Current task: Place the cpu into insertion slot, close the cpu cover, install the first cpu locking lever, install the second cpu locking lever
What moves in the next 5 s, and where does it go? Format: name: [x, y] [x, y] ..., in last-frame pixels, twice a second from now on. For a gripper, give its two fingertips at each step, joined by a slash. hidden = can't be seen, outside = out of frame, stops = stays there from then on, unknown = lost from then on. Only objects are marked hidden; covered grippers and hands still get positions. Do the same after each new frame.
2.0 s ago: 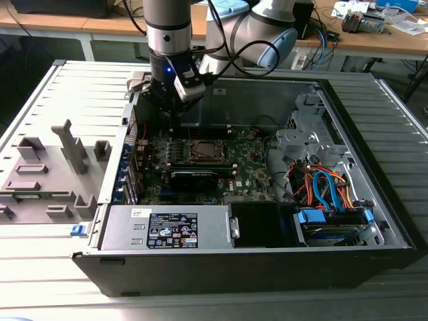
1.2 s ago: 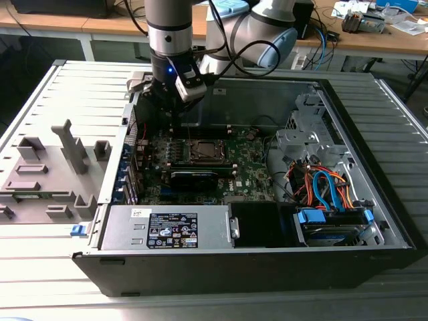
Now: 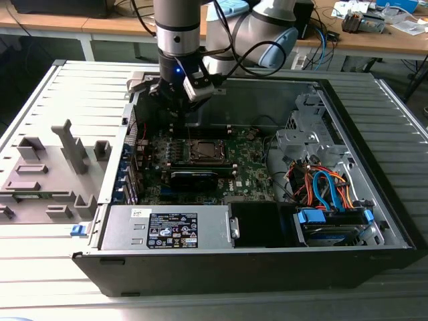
metal cpu locking lever: [189, 130] [189, 130] [189, 130] [192, 131] [201, 133] stops
gripper: [183, 125]/[182, 125] [184, 125]/[184, 125] [186, 125]/[186, 125] [189, 125]/[189, 125] [191, 125]/[190, 125] [192, 125]/[192, 125] stops

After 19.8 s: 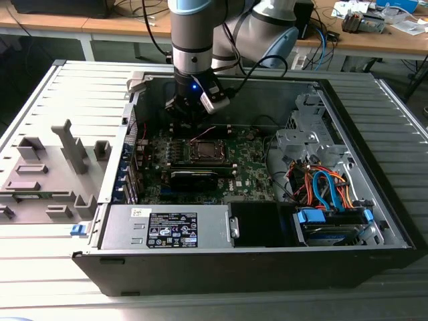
gripper: [194, 135]/[194, 135] [195, 136]/[195, 136] [197, 137]/[197, 137] [200, 138]/[199, 138] [203, 138]/[203, 138] [206, 138]/[205, 138] [208, 139]/[208, 139] [210, 139]/[210, 139] stops

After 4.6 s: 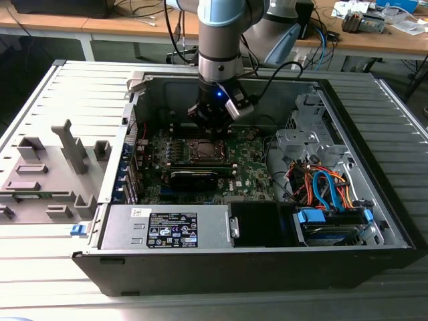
gripper: [214, 139]/[213, 139] [214, 139]/[213, 139] [214, 137]/[213, 137] [214, 141]/[214, 142] [215, 147]/[214, 147] [215, 150]/[214, 150] [214, 150]/[214, 150] [215, 146]/[214, 146] stops

